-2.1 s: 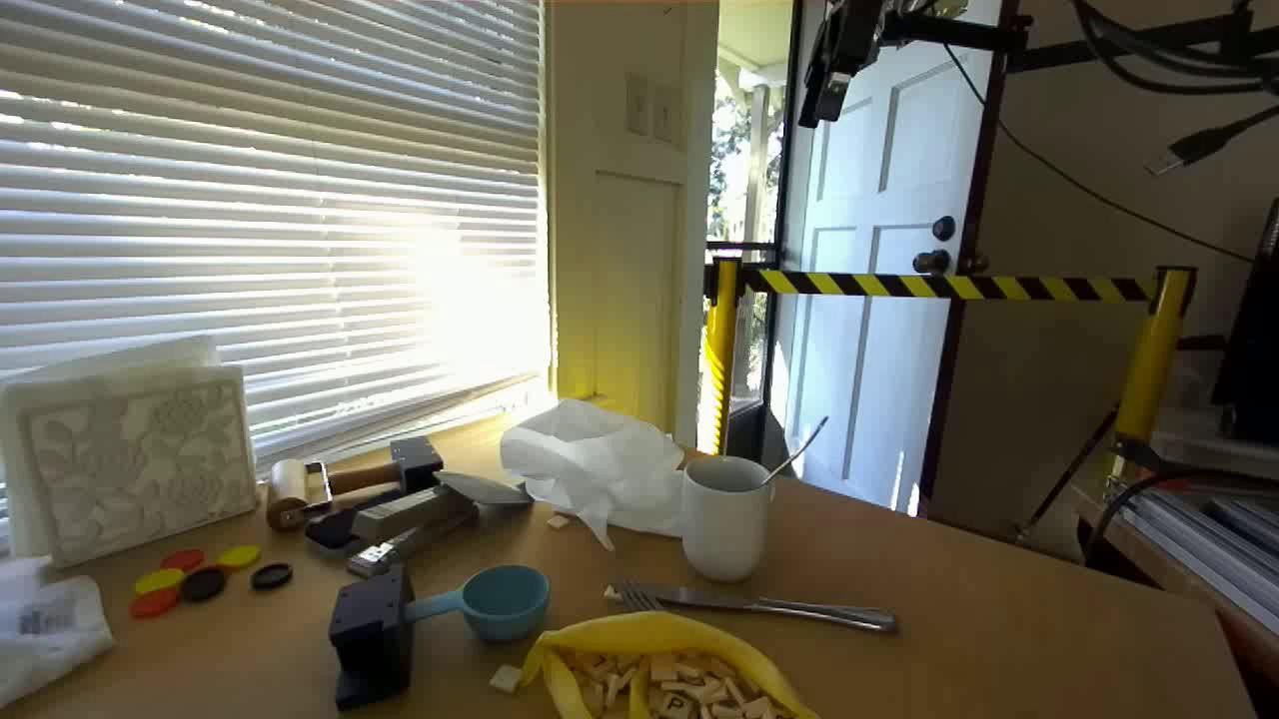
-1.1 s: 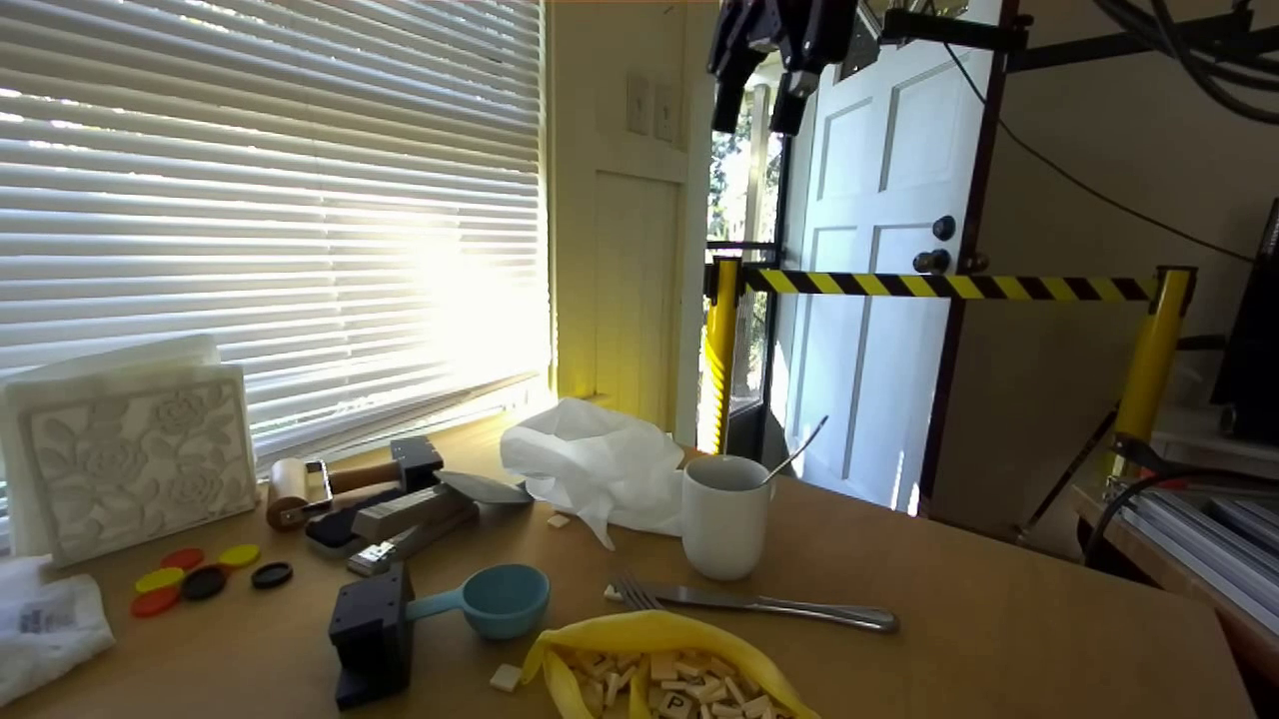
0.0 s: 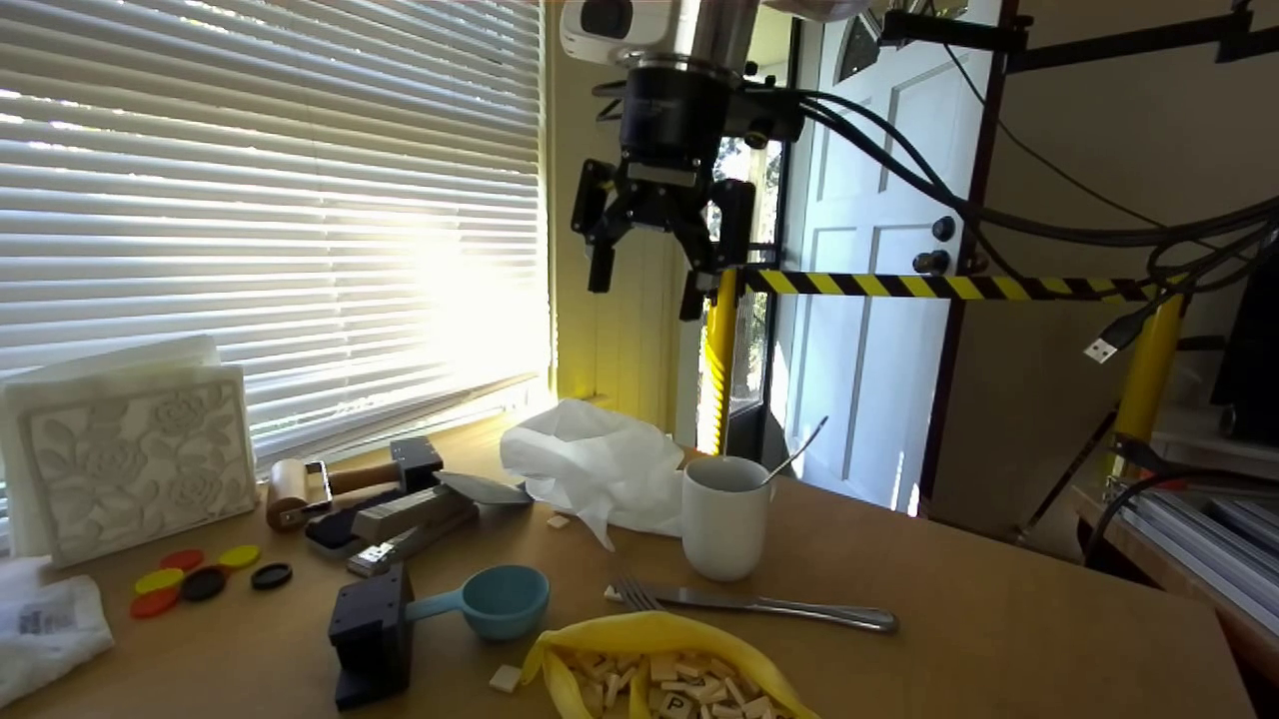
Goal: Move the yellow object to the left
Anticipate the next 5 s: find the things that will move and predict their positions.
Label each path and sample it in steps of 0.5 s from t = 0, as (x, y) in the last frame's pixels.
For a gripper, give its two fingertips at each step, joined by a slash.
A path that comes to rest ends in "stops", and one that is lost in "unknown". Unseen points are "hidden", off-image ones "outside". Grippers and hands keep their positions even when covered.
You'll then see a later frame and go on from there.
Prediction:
yellow pouch of letter tiles: (668, 679) (668, 679) (668, 679) (668, 679) (665, 683) (658, 695) (661, 697) (665, 699) (668, 701) (668, 702) (640, 706)
gripper: (601, 293)/(684, 319) (610, 432)/(720, 455) (632, 519)/(711, 534) (640, 585)/(660, 589) (647, 624)/(649, 624) (627, 665)/(628, 665) (606, 699)/(607, 698) (611, 586)/(612, 586) (674, 633)/(675, 632) (716, 667)/(718, 667) (700, 704)/(701, 703)

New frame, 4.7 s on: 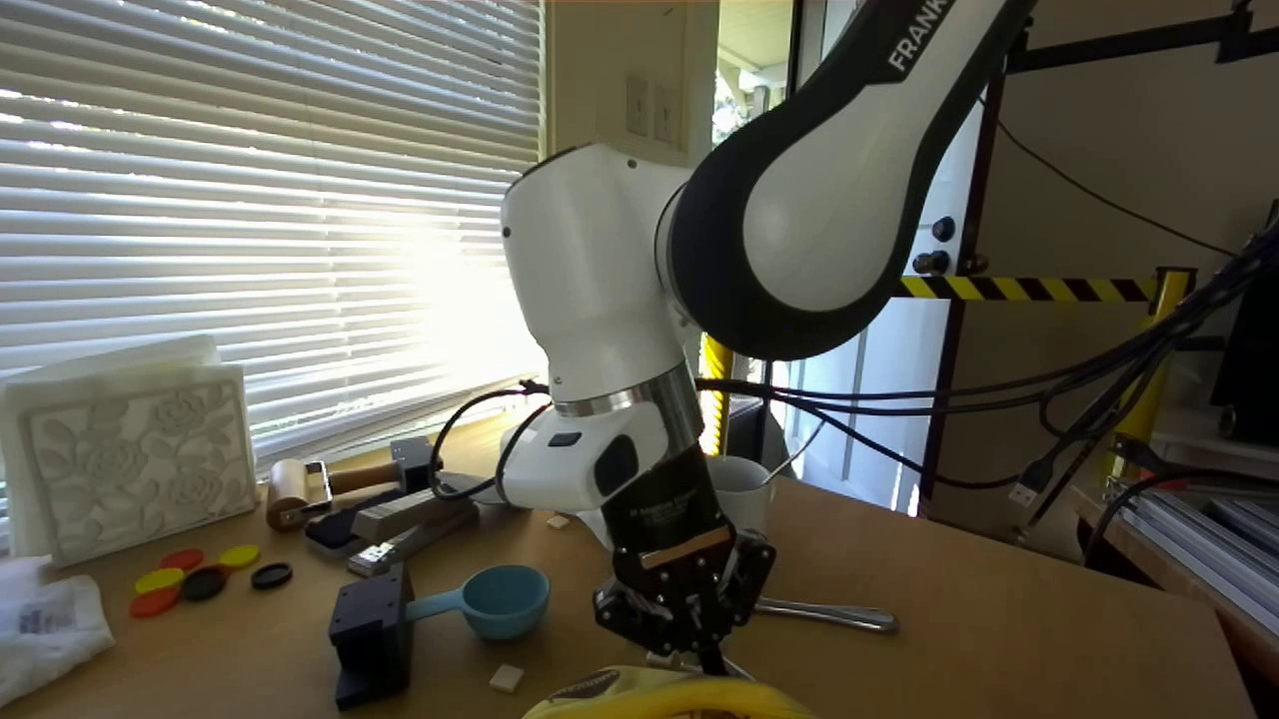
yellow pouch of letter tiles: (668, 703) (627, 707) (604, 709) stops
gripper: (716, 679)/(717, 678) (693, 717)/(694, 717) (656, 696)/(657, 695) (640, 667)/(641, 667) (674, 691)/(676, 690) (694, 708)/(695, 708) (694, 700)/(695, 699) outside outside outside (689, 704)/(690, 704)

